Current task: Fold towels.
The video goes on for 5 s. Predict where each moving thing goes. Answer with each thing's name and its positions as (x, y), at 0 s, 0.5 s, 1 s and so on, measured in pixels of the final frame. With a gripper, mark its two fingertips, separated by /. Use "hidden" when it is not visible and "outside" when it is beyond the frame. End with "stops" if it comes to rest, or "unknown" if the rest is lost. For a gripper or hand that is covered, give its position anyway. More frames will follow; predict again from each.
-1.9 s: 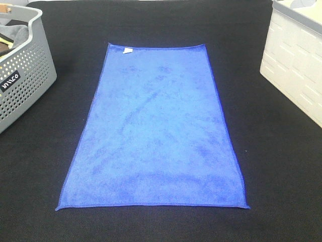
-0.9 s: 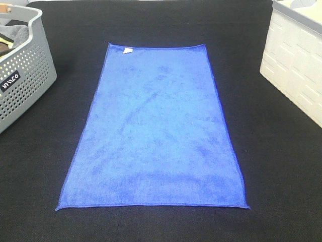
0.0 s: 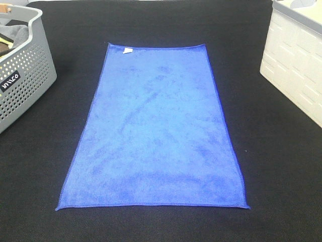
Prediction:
left gripper: outside outside outside outside outside outside (53, 168)/(27, 182) (69, 172)/(43, 185) (85, 176)/(59, 187) (89, 176)/(75, 183) (85, 181)/(81, 183)
right gripper: outside outside outside outside outside outside (254, 161)/(288, 174) (238, 165)/(268, 179) (221, 170)/(247, 183) (215, 173)/(229, 180) (214, 178)/(218, 180)

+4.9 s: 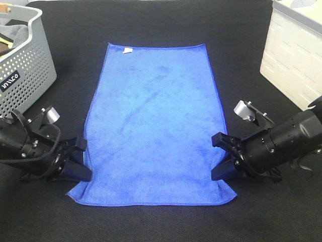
blue towel: (154, 132) (152, 145) (150, 167) (151, 147) (154, 113) (154, 101) (154, 91) (153, 97) stops
left gripper: (91, 176)/(87, 179) (67, 194)/(64, 197) (50, 225)/(47, 229) (64, 173)/(61, 176) (88, 102)/(85, 104) (98, 71)/(96, 73) (108, 45)/(105, 47) (120, 46)/(104, 50) (122, 63)/(99, 67) (106, 88)/(83, 95) (102, 105)/(77, 113)
right gripper: (212, 175)/(216, 177) (220, 187)/(224, 190) (232, 217)/(236, 221) (226, 165)/(230, 168) (214, 92)/(217, 94) (206, 71)/(210, 73) (199, 54)/(204, 57) (195, 61)/(210, 69) (203, 67)/(224, 83) (213, 85)/(237, 100) (213, 97)/(238, 109)

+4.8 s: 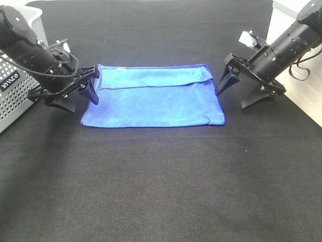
blue towel: (153, 97) (153, 97) (154, 99) (153, 112) (151, 127) (152, 115) (153, 102) (152, 104) stops
left gripper: (97, 103)/(74, 110) (109, 108)/(82, 117) (103, 116)/(94, 116) (92, 130)/(86, 130) (79, 149)/(75, 147) (88, 119)/(84, 118) (97, 89)/(93, 89) (98, 89)/(79, 93) (99, 89)/(66, 96) (102, 93)/(71, 99) (106, 96)/(77, 101)
right gripper: (216, 94)/(242, 107) (207, 101)/(231, 113) (206, 110)/(218, 112) (215, 126)/(223, 125) (224, 143)/(229, 142) (219, 118)/(224, 117) (214, 92)/(219, 91) (208, 90)/(225, 97) (202, 88)/(231, 102) (202, 87)/(232, 100) (203, 85)/(233, 99)

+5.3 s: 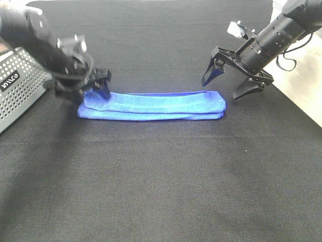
blue towel: (152, 106) (152, 106) (152, 106) (139, 105) (129, 99) (146, 99) (155, 103) stops
left gripper: (108, 98)/(80, 103) (103, 102)/(75, 109) (106, 104)/(88, 105) (86, 98)/(80, 96) (91, 72)/(86, 71) (138, 67)/(128, 67) (180, 75)/(153, 81) (160, 48)/(133, 57) (140, 22)/(113, 33) (127, 4)/(99, 17) outside
right gripper: (203, 85)/(234, 98) (203, 85)/(234, 98) (203, 85)/(234, 97) (203, 85)/(234, 97) (203, 85)/(234, 98) (202, 85)/(233, 99) (196, 85)/(227, 101) (165, 77)/(195, 96) (134, 70)/(163, 91) (121, 68)/(149, 90) (142, 76)/(171, 97)

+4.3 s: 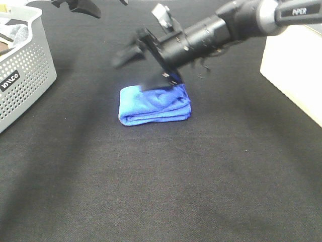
right gripper: (114, 65)/(142, 88) (135, 73)/(163, 95) (157, 82)/(185, 101) (179, 88)/(208, 103) (216, 44)/(257, 50) outside outside outside outside outside outside

